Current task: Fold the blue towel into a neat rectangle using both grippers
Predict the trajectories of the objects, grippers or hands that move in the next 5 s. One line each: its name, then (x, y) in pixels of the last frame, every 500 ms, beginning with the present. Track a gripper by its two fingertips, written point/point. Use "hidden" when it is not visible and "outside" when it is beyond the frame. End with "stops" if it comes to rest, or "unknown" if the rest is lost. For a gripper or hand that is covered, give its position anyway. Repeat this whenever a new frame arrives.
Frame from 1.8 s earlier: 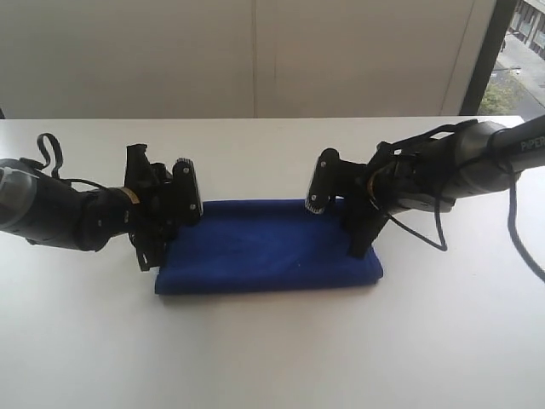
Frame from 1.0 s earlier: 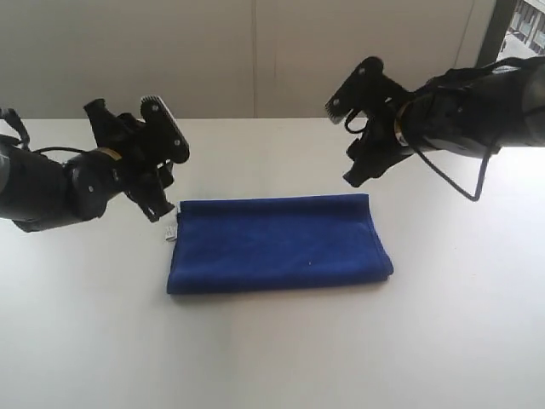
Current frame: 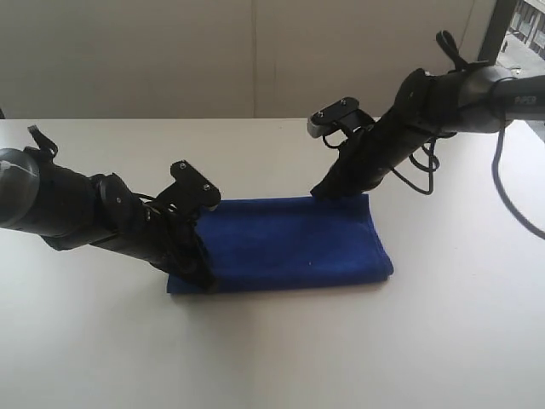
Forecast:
robot's left gripper: (218, 199)/(221, 200) (219, 200)/(221, 201) (218, 199)/(221, 200) (214, 163)/(217, 165) (52, 7)/(56, 9) outside outside outside stops
robot's right gripper: (330, 196)/(330, 196) (338, 181)/(338, 180) (345, 210)/(345, 210) (351, 161)/(351, 161) (426, 20)/(426, 19) outside (538, 285)/(538, 285) (536, 304)/(536, 304) (535, 305)/(536, 305) (535, 305)/(536, 305) outside

